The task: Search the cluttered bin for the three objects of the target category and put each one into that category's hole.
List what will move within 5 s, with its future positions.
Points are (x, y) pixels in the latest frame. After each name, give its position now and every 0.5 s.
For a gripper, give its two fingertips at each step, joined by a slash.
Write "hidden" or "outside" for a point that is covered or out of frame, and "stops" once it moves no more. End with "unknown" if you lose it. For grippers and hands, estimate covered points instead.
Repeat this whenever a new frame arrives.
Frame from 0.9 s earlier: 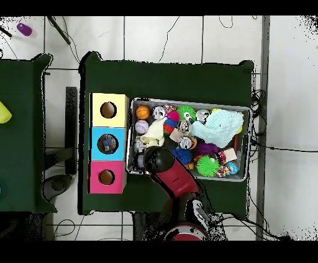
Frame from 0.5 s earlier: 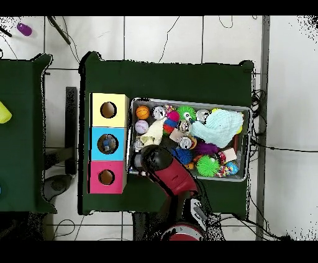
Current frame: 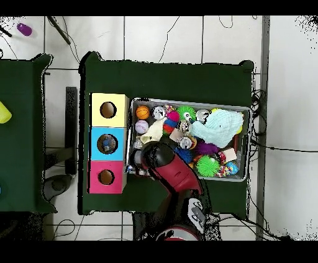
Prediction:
small blue and white toy: (131, 169) (129, 161) (124, 148) (121, 140) (120, 135) (113, 136) (101, 142) (101, 146) hidden hidden (108, 144)
gripper: (142, 165)/(142, 167) (140, 161)/(140, 163) (137, 152)/(136, 155) (135, 141)/(134, 143) (134, 136)/(133, 138) (131, 136)/(130, 138) (120, 141)/(120, 144) (118, 140)/(116, 148) (120, 139)/(118, 149) (121, 141)/(119, 152) (159, 154)/(161, 165)

